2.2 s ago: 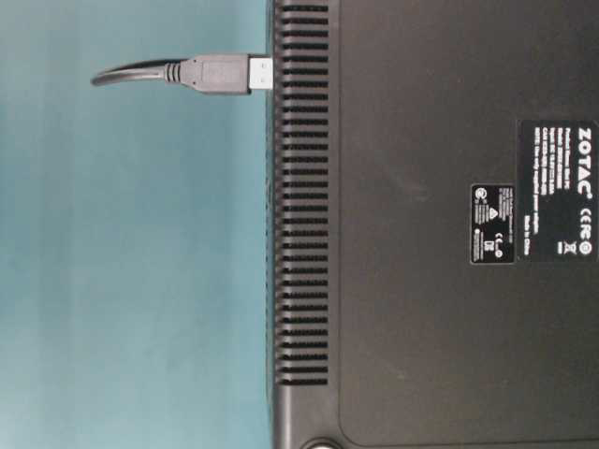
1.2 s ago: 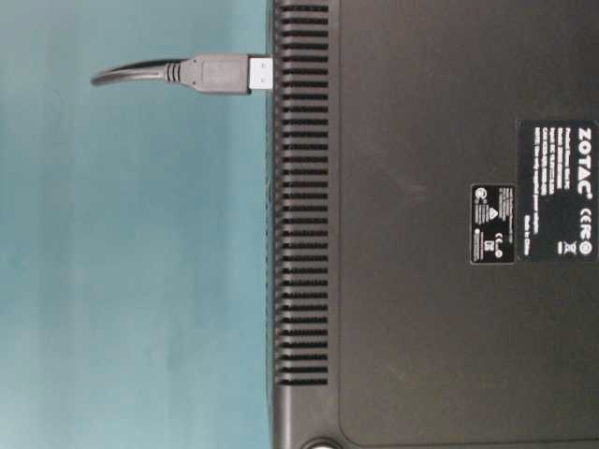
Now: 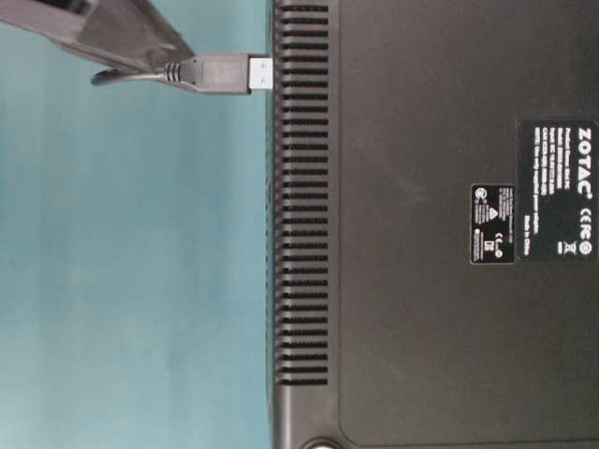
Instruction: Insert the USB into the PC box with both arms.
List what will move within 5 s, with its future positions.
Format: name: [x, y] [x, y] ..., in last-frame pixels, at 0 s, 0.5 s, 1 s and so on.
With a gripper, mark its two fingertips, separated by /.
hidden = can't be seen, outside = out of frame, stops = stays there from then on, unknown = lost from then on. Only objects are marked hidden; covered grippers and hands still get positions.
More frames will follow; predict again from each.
black USB cable plug: [223, 74] [223, 74] [223, 74] [224, 74] [187, 85] [158, 145] [187, 190] [206, 199] [210, 196] stops
black robot gripper: [171, 58]/[201, 78] [200, 73]/[225, 92] [207, 78]/[222, 89] [214, 83]/[219, 86] [177, 91]/[180, 92] [148, 151]/[151, 151] [182, 197]/[184, 196] [202, 206]/[204, 204] [206, 204]/[208, 202] stops

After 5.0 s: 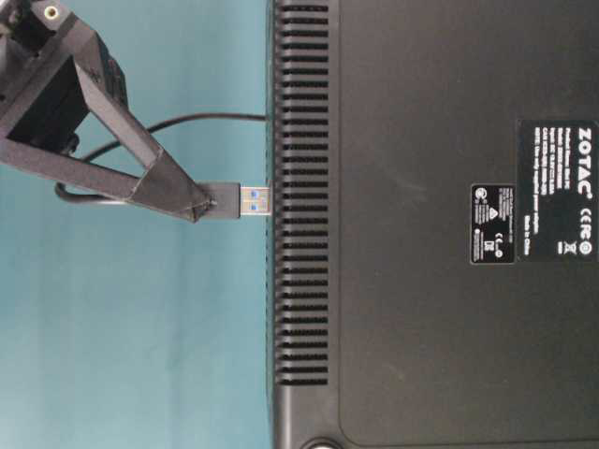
black USB cable plug: [212, 200] [221, 195] [229, 198] [230, 200] [230, 199] [230, 198] [230, 198] [230, 200] [230, 197] [233, 197] [238, 197]
black robot gripper: [208, 208]/[210, 206] [216, 204]/[218, 202] [226, 207]/[227, 205] [227, 210]/[228, 207] [228, 209]/[229, 206] [224, 204]/[223, 203] [194, 206]/[195, 203] [158, 221]/[165, 211] [164, 214]/[167, 208] [171, 212]/[174, 208] [178, 211]/[181, 207]

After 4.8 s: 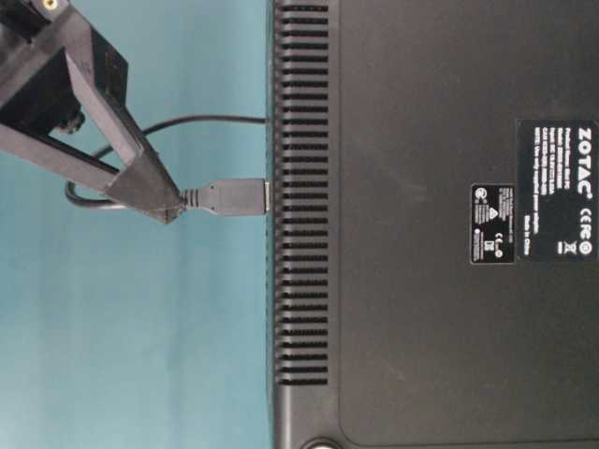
black robot gripper: [179, 211]/[182, 208] [178, 210]/[181, 207] [178, 210]/[181, 206] [179, 207]/[182, 203] [182, 207]/[185, 203] [184, 211]/[186, 207] [183, 213]/[186, 208] [194, 201]/[199, 193] [211, 161]/[220, 150] [173, 79]/[183, 73] outside

